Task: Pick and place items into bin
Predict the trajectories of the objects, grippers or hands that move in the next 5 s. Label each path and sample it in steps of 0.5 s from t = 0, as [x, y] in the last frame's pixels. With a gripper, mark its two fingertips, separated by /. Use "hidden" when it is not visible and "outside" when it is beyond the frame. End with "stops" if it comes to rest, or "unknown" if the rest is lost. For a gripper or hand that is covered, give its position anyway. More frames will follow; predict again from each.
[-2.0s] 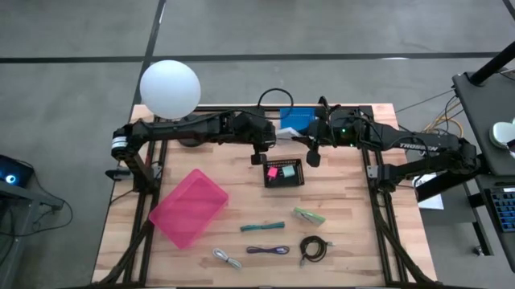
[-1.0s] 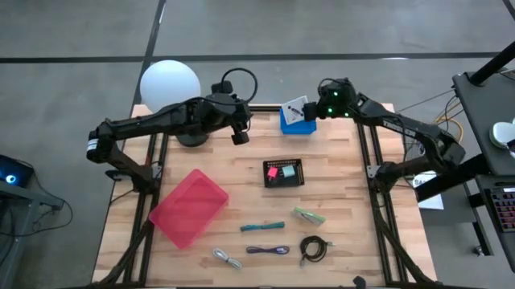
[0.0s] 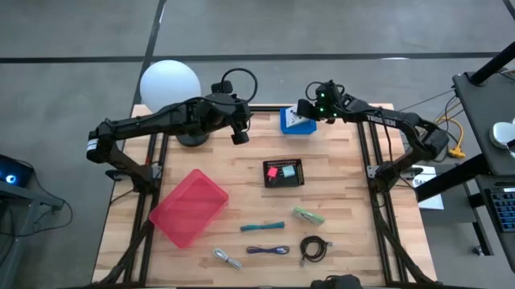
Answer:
robot's left gripper: [248, 100]/[252, 109] [248, 100]/[252, 109] [248, 100]/[252, 109] [248, 100]/[252, 109] [248, 100]/[252, 109] [248, 100]/[252, 109] [266, 111]/[269, 121] [257, 108]/[259, 117] [250, 111]/[253, 121] [251, 118]/[253, 127] [251, 120]/[253, 129]
robot's right gripper: [301, 114]/[302, 114] [300, 113]/[301, 114] [298, 113]/[303, 115] [298, 107]/[302, 109] [296, 93]/[300, 94] [307, 90]/[309, 88] [312, 113]/[313, 108] [319, 141]/[318, 135] [314, 174]/[313, 167] [313, 211]/[312, 201] [311, 221]/[312, 210]

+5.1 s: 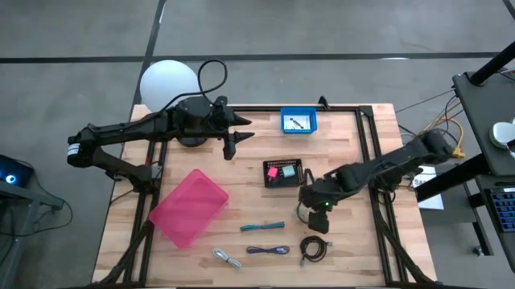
green and white box: [309, 216] hidden hidden hidden hidden [295, 167] [298, 123] stops
robot's left gripper: [251, 120]/[253, 129] [251, 120]/[253, 129] [250, 121]/[253, 130] [250, 121]/[252, 130] [250, 121]/[252, 130] [250, 121]/[252, 130] [248, 119]/[251, 128] [241, 109]/[245, 118] stops
robot's right gripper: [311, 221]/[313, 210] [309, 217]/[312, 206] [309, 216]/[311, 209] [312, 216]/[312, 215] [314, 204]/[314, 203] [302, 170]/[302, 170] [305, 127]/[305, 127] [308, 118]/[308, 118] [305, 112]/[305, 112] stops

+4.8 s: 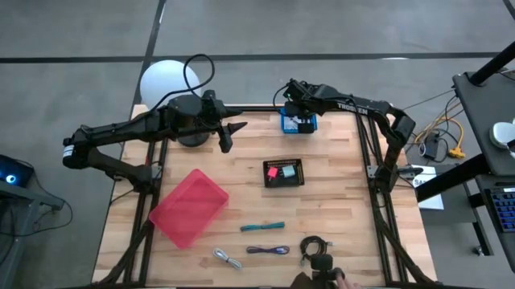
robot's right gripper: [301, 112]/[301, 112] [301, 114]/[301, 109] [303, 111]/[304, 105] [306, 124]/[309, 120] [305, 155]/[307, 150] [310, 201]/[310, 193] [315, 227]/[315, 215] [318, 239]/[320, 227] [312, 245]/[314, 233] [314, 243]/[316, 232] [315, 242]/[316, 238]

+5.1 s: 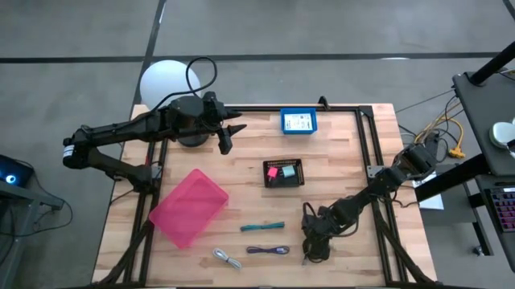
black coiled cable: [315, 250] [310, 249] [294, 214] [285, 196] [277, 166] [277, 136] [278, 133] stops
robot's left gripper: [241, 112]/[245, 121] [241, 112]/[245, 121] [241, 112]/[245, 121] [241, 112]/[245, 121] [244, 117]/[247, 126] [255, 133]/[255, 142] [268, 133]/[269, 143] [269, 129]/[271, 138] [267, 126]/[269, 135] [265, 128]/[267, 136] [268, 120]/[271, 129]
robot's right gripper: [316, 242]/[316, 240] [311, 240]/[311, 240] [298, 206]/[298, 206] [290, 189]/[290, 189] [284, 156]/[284, 156] [286, 131]/[286, 131] [286, 128]/[286, 128] stops

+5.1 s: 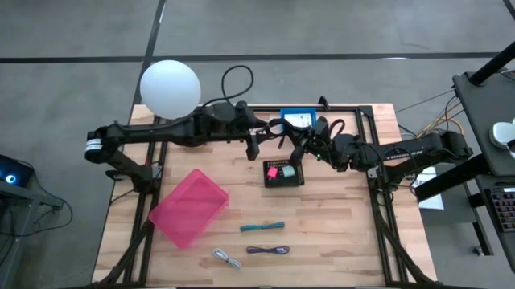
black coiled cable: [278, 129] [277, 129] [272, 129] [259, 130] [243, 136] [228, 144] [215, 163] [203, 182] [196, 195] [194, 197] [192, 197]
robot's left gripper: [269, 121]/[272, 130] [271, 126]/[271, 127] [267, 126]/[267, 127] [253, 121]/[253, 122] [243, 124]/[244, 125] [220, 148]/[221, 148] [208, 166]/[209, 167] [195, 185]/[196, 186] [193, 189]/[195, 190] [191, 191]/[196, 195] [195, 196]/[201, 202]
robot's right gripper: [285, 127]/[285, 127] [284, 128]/[284, 128] [283, 131]/[285, 129] [283, 143]/[290, 136] [287, 145]/[295, 138] [290, 146]/[297, 138] stops

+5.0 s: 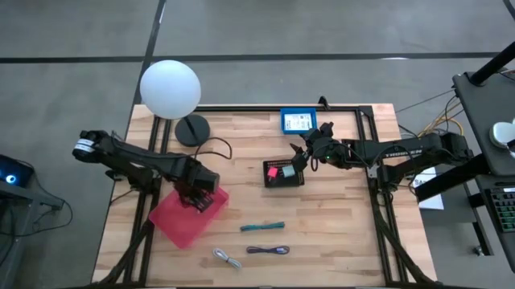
teal bundled cable: [262, 226] [262, 226] [262, 226] [262, 226] [262, 226] [262, 226] [262, 226] [262, 226] [257, 230] [254, 209] [251, 192]
robot's left gripper: [195, 196]/[201, 202] [222, 194]/[227, 199] [266, 191]/[267, 199] [262, 212]/[264, 220] [252, 213]/[254, 222] [251, 220]/[252, 229] [251, 225]/[252, 234] [251, 227]/[252, 235] [244, 232]/[244, 233] [249, 222]/[249, 222] [234, 200]/[234, 200]
robot's right gripper: [291, 143]/[298, 135] [291, 144]/[299, 135] [293, 145]/[300, 135] [296, 146]/[302, 136] [294, 157]/[298, 146] [295, 166]/[295, 154] [295, 165]/[296, 153] [295, 165]/[296, 153] [295, 161]/[297, 149] [295, 155]/[298, 143] [295, 152]/[299, 140]

